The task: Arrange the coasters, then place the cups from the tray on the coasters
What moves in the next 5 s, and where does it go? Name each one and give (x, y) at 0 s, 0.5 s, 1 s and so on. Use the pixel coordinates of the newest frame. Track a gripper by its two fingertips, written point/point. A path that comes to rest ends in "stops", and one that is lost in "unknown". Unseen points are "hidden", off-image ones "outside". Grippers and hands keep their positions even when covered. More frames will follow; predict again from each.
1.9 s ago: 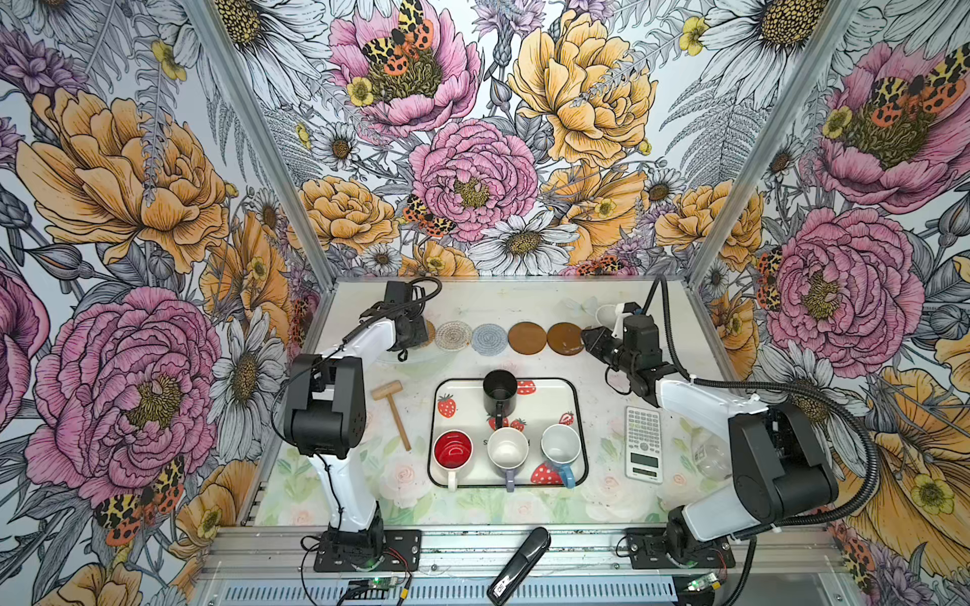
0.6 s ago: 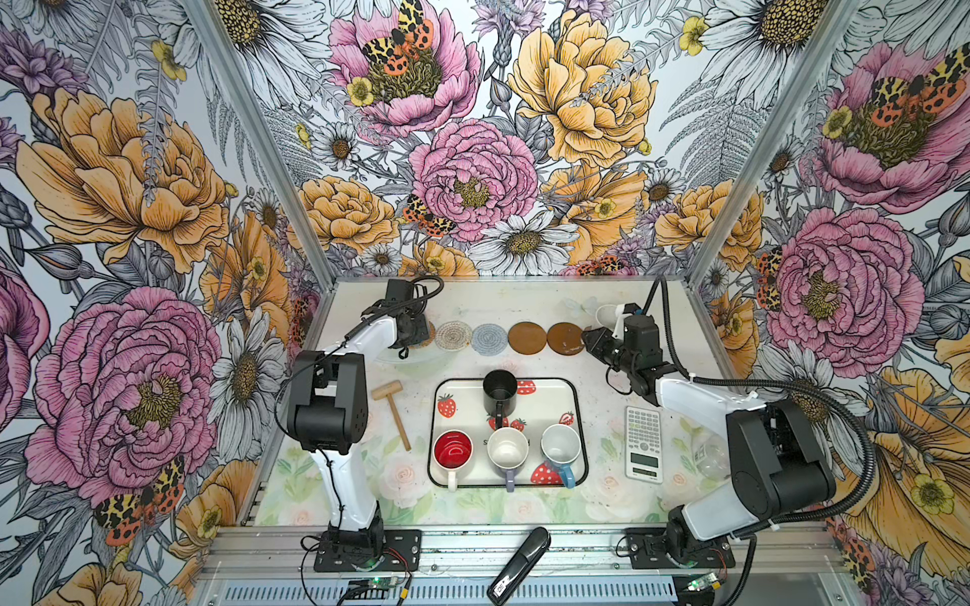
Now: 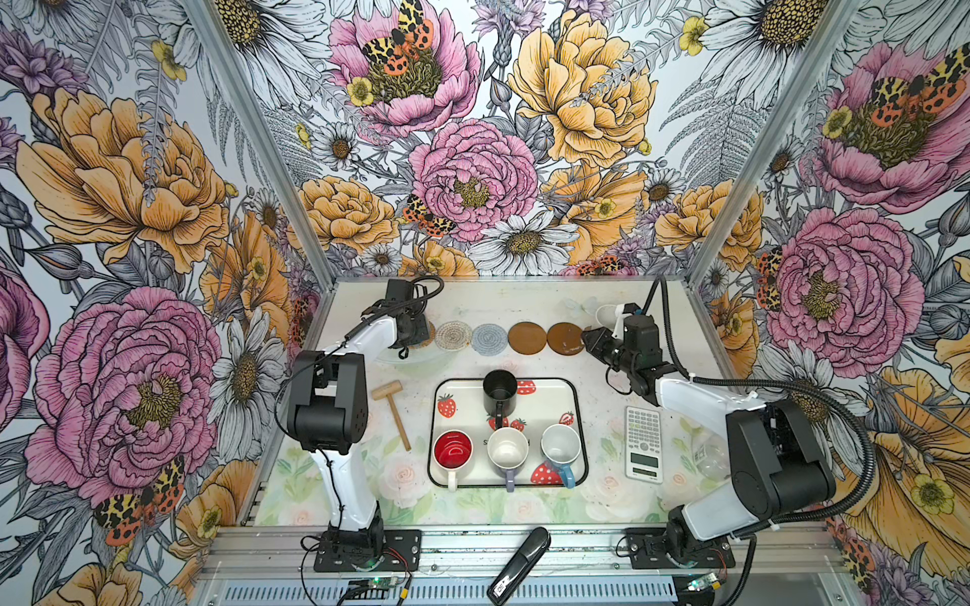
robot's left gripper: (413, 336)/(417, 335) (413, 336)/(418, 335) (409, 331)/(421, 328) (399, 323)/(421, 318) (398, 307)/(428, 302) (414, 319)/(447, 314) (415, 342)/(448, 336) stops
robot's right gripper: (582, 334)/(587, 337) (582, 334)/(586, 337) (582, 334)/(586, 337) (582, 334)/(586, 337) (583, 327)/(589, 332) (565, 328)/(574, 333) (548, 321)/(560, 325) (544, 316)/(561, 318) (526, 348)/(549, 346) (504, 383)/(528, 377) (494, 400)/(518, 394)

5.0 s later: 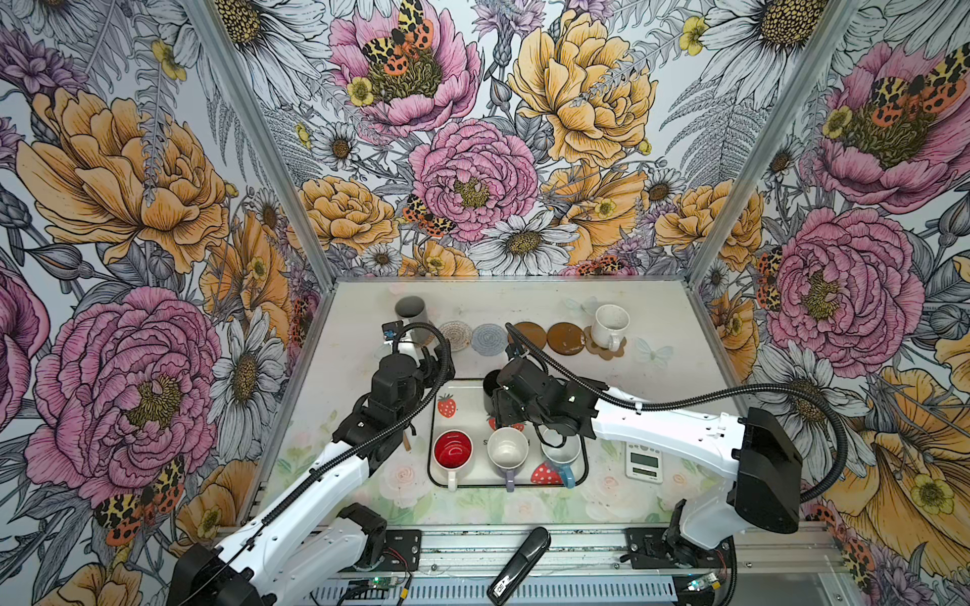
black mug: (500, 394) (500, 394) (500, 394) (500, 394) (500, 394) (500, 394) (500, 394) (500, 393) (502, 387) (511, 379) (521, 374)
robot's right gripper: (494, 400)/(518, 394) (491, 412)/(515, 407) (489, 418)/(513, 412) (489, 417)/(511, 412) (491, 412)/(510, 408) (495, 410)/(509, 408) (498, 410)/(507, 408) (500, 409)/(507, 408) (504, 404)/(510, 402) (514, 397)/(520, 395) (522, 392)/(529, 391)

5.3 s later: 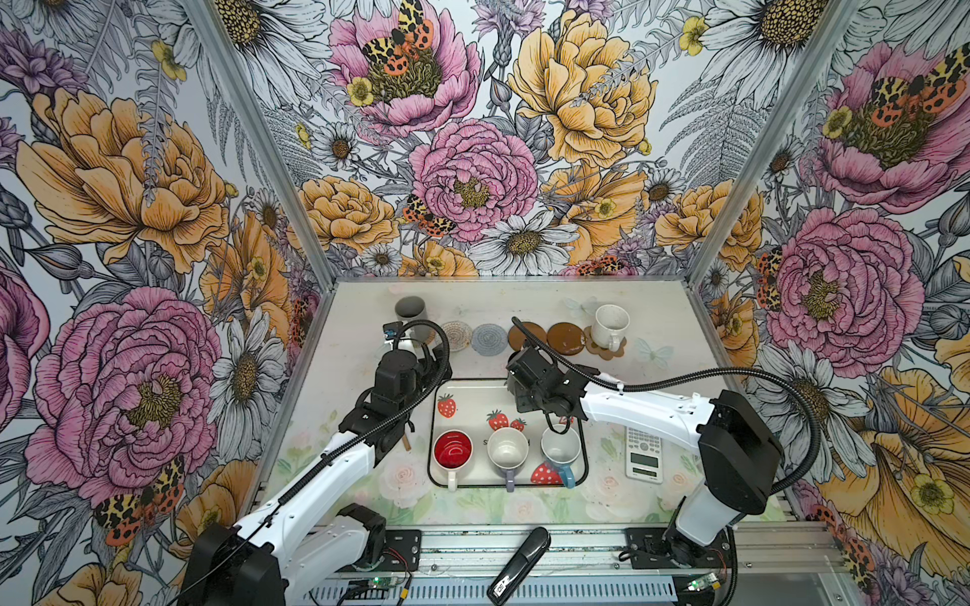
black mug: (524, 373) (535, 365) (550, 353) (564, 344) (575, 336) (574, 329) stops
robot's right gripper: (525, 391)/(532, 390) (535, 382)/(541, 381) (549, 371)/(555, 371) (562, 363)/(569, 363) (573, 354)/(580, 354) (571, 346)/(577, 346) (568, 341)/(574, 341) stops

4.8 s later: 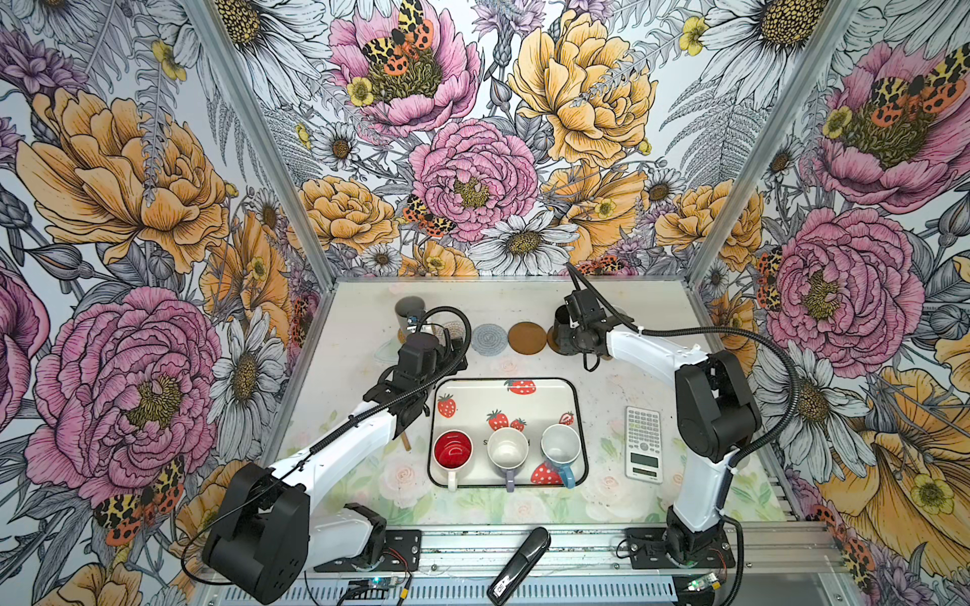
robot's left gripper: (426, 346)/(462, 341) (426, 346)/(462, 341) (426, 346)/(462, 340) (426, 347)/(462, 342) (426, 347)/(462, 342) (424, 345)/(461, 340) (422, 342)/(459, 337) (416, 344)/(454, 338) (398, 345)/(439, 338) (416, 371)/(453, 369) (427, 435)/(460, 436)
robot's right gripper: (568, 339)/(574, 339) (568, 340)/(574, 340) (568, 340)/(574, 340) (568, 340)/(574, 340) (567, 339)/(575, 339) (567, 337)/(577, 337) (570, 338)/(581, 338) (576, 322)/(588, 324) (574, 316)/(585, 321) (566, 322)/(577, 328) (566, 319)/(578, 325)

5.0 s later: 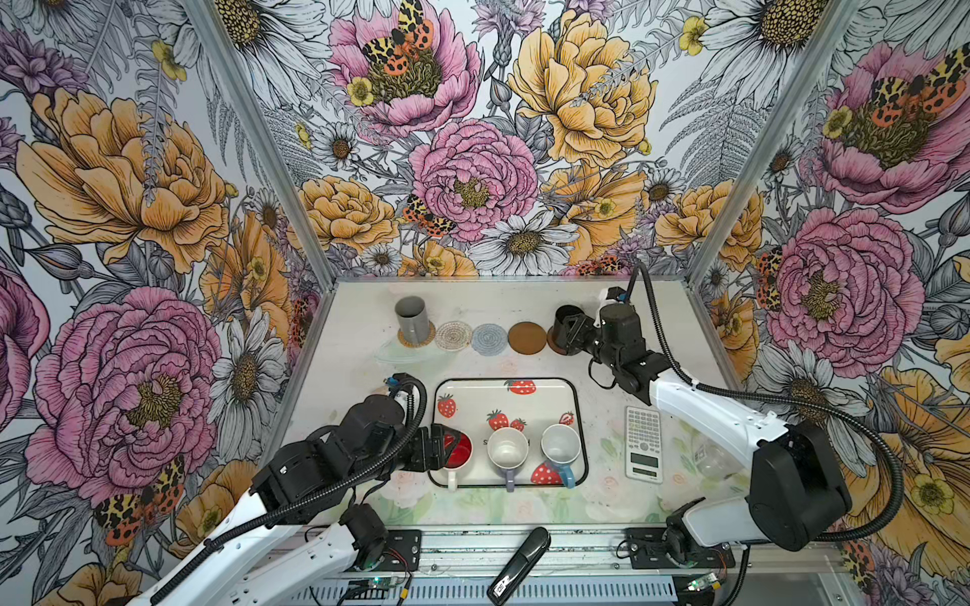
white mug with red interior: (453, 453) (453, 453) (453, 453) (453, 453) (453, 453) (453, 453) (453, 453) (455, 450) (460, 425) (459, 391) hidden
robot's left gripper: (427, 435)/(460, 436) (432, 484)/(464, 486) (424, 484)/(458, 484) (434, 481)/(463, 482) (441, 482)/(463, 483) (446, 479)/(461, 479) (448, 478)/(459, 478) (451, 476)/(457, 476) (458, 453)/(464, 453) (444, 419)/(450, 418) (439, 382)/(445, 382)

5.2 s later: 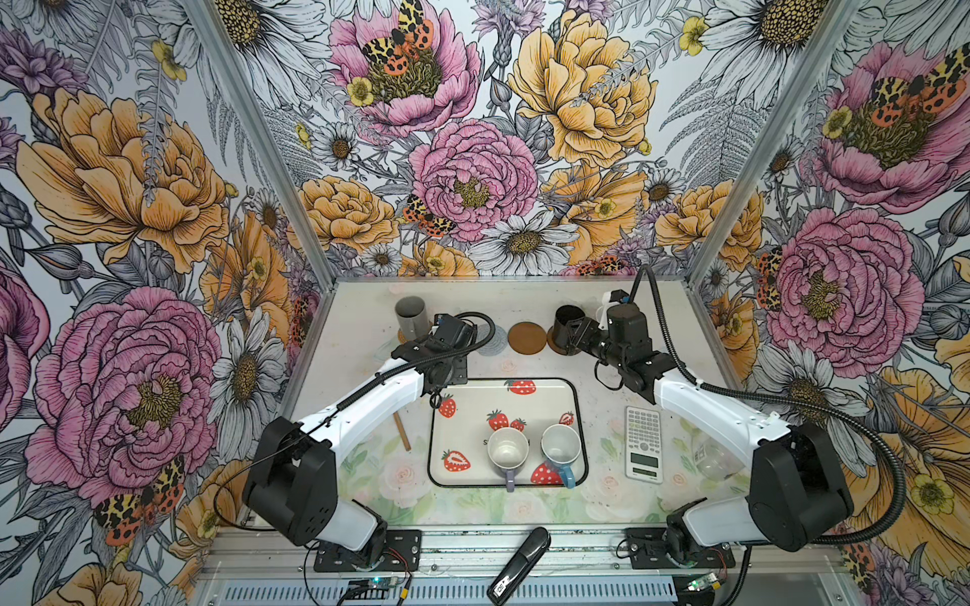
robot's left gripper: (444, 369)/(450, 369) (447, 349)/(452, 349) (458, 339)/(463, 339) stops

